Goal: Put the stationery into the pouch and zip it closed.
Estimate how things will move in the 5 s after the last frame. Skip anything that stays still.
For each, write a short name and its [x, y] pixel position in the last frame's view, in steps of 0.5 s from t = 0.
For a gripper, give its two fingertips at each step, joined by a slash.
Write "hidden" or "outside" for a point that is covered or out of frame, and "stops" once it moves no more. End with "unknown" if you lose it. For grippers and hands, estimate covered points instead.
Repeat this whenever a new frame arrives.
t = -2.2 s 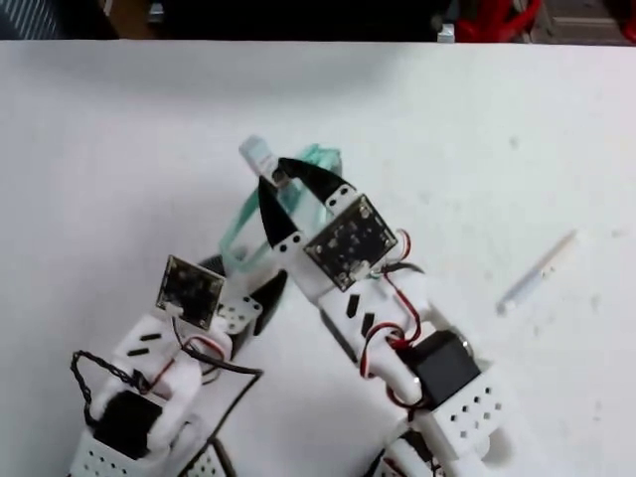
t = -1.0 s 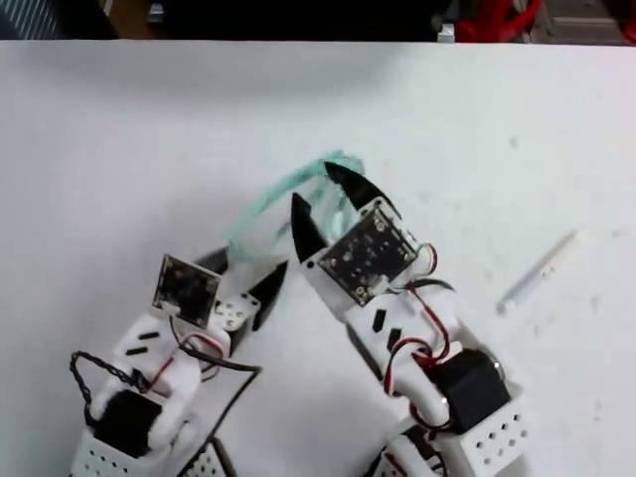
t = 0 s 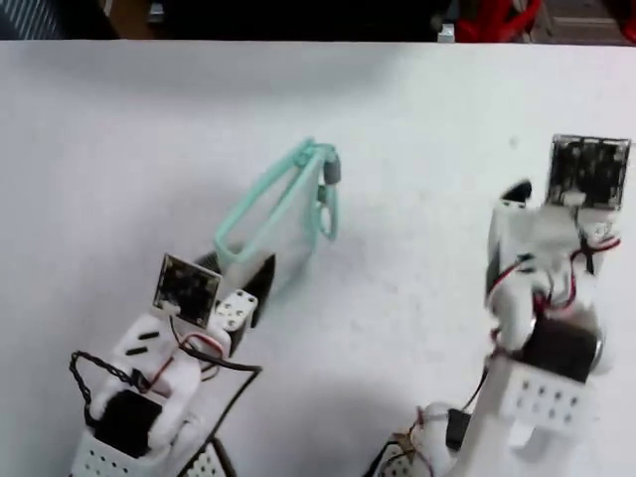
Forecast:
white and pale blue pen: hidden hidden [538, 271] [538, 271] [537, 271] [528, 267] [486, 247] [418, 230] [404, 227] [383, 231] [306, 164]
right gripper: [528, 181]/[576, 183] [547, 212]/[589, 219] [558, 232]/[593, 242] [558, 234]/[584, 245] [557, 237]/[576, 247] [546, 232]/[560, 241] [495, 202]/[512, 206] [413, 188]/[436, 186] [394, 189]/[419, 184] [379, 198]/[405, 194] [287, 147]/[313, 134]

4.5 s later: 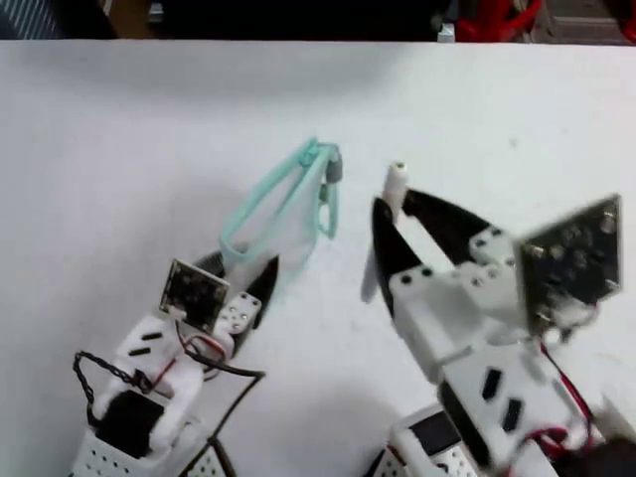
white and pale blue pen: [383, 231] [306, 164] [273, 119] [264, 142] hidden hidden hidden hidden hidden hidden hidden
right gripper: [379, 198]/[405, 194] [287, 147]/[313, 134] [252, 108]/[277, 94] [247, 135]/[269, 122] [252, 151]/[303, 114] [317, 140]/[374, 115] [350, 159]/[402, 142] [340, 165]/[379, 151] [322, 165]/[346, 154] [324, 157]/[342, 147] [323, 178]/[340, 158]

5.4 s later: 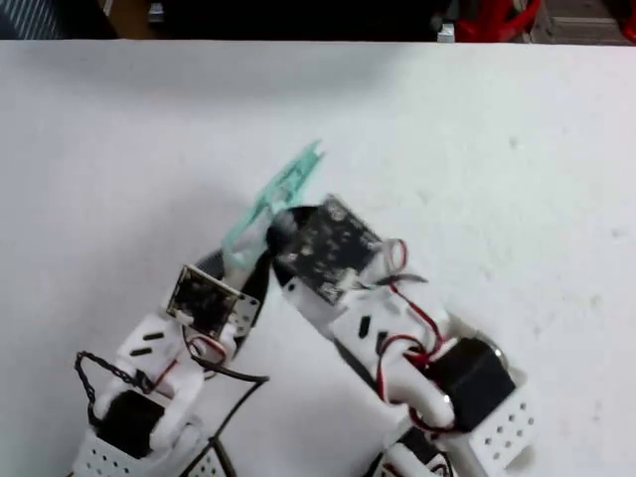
right gripper: [269, 229]/[281, 212] [230, 273]/[237, 257] [217, 305]/[224, 288] [211, 329]/[217, 311] [209, 346]/[214, 328] [213, 343]/[225, 311] [235, 305]/[265, 254] [281, 207]/[350, 158] [215, 202]/[286, 163] [229, 194]/[284, 167] [263, 184]/[298, 171]

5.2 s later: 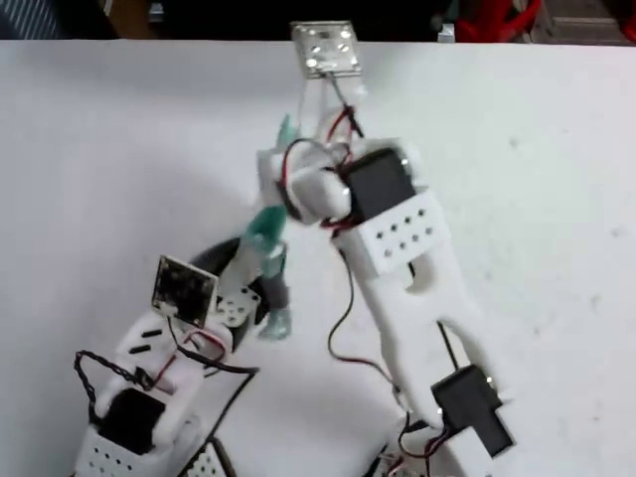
mesh pouch with teal trim: [277, 212] [321, 229] [339, 239] [340, 239] [341, 236] stops
small pale blue stationery case: hidden [276, 228] [275, 227] [276, 223] [279, 216] [281, 211] stops
white and pale blue pen: hidden [366, 236] [366, 248] [367, 255] [370, 254] stops
left gripper: [241, 236]/[285, 245] [230, 236]/[263, 245] [213, 228]/[241, 233] [213, 226]/[240, 229] [227, 231]/[253, 236] [236, 233]/[260, 241] [226, 229]/[248, 236] [225, 229]/[248, 236] [214, 225]/[238, 231] [173, 211]/[201, 212] [164, 221]/[184, 223]
right gripper: [276, 181]/[303, 173] [351, 165]/[371, 160] [385, 178]/[400, 172] [390, 191]/[405, 184] [394, 191]/[408, 185] [397, 192]/[412, 186] [401, 184]/[420, 180] [422, 159]/[449, 159] [438, 170]/[468, 169] [437, 226]/[460, 223] [438, 252]/[454, 249]

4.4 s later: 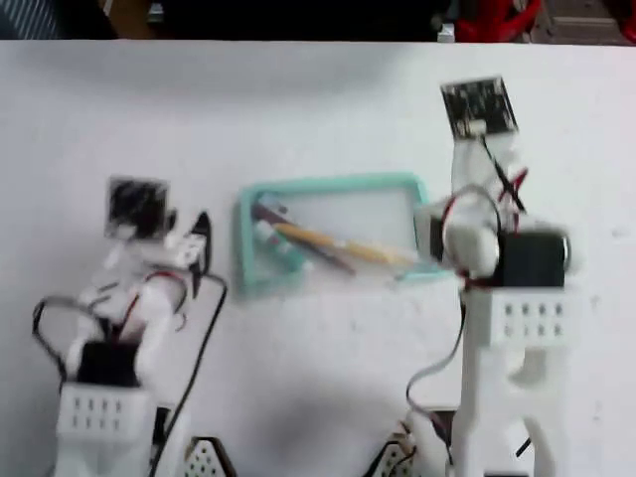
left gripper: [175, 209]/[205, 210] [165, 219]/[188, 221] [156, 230]/[171, 232] [164, 249]/[176, 251] [163, 266]/[175, 268] [162, 290]/[174, 292] [161, 301]/[173, 303] stops
right gripper: [437, 221]/[461, 218] [438, 246]/[455, 243] [438, 272]/[449, 269] [390, 245]/[398, 243] [380, 255]/[389, 253] [380, 307]/[391, 304] [382, 331]/[393, 328] stops

